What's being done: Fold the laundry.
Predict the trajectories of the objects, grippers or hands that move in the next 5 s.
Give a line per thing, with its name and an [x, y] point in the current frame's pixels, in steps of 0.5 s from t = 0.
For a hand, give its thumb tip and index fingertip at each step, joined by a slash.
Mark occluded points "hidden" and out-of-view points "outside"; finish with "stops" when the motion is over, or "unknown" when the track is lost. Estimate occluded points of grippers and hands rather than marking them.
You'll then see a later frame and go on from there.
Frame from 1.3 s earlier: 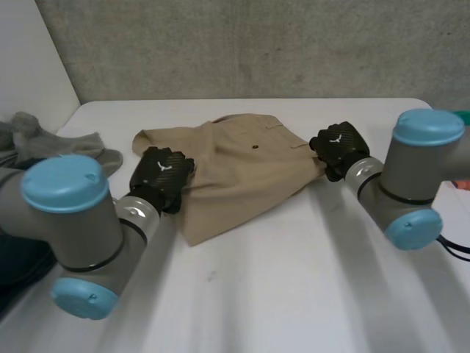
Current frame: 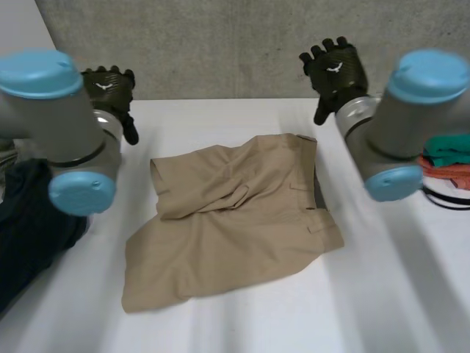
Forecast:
khaki shorts: [229, 224] [230, 217] [231, 211] [231, 204] [219, 111] [221, 59] [230, 92] [242, 192] [251, 233] [254, 250] [254, 250]
left robot hand: [133, 141]/[130, 73] [137, 231]/[145, 172] [141, 293]/[158, 247] [148, 259]/[161, 226] outside outside outside [151, 240]/[165, 207] [146, 270]/[164, 225] [159, 252]/[176, 215] [173, 219]/[186, 197]
right robot hand: [318, 121]/[303, 56] [325, 199]/[302, 148] [327, 255]/[297, 217] [321, 231]/[296, 204] [381, 62]/[375, 45] outside outside [335, 218]/[316, 193] [355, 252]/[329, 226] [361, 263]/[334, 238] [358, 262]/[334, 237]

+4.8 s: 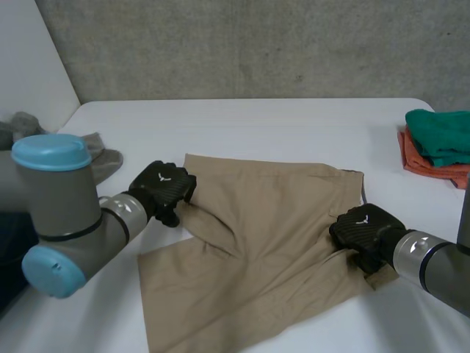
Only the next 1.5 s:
khaki shorts: [254, 250] [254, 250] [245, 252] [243, 253]
left robot hand: [174, 223]/[188, 199] [171, 213]/[184, 196] [142, 220]/[153, 202] [131, 256]/[148, 217]

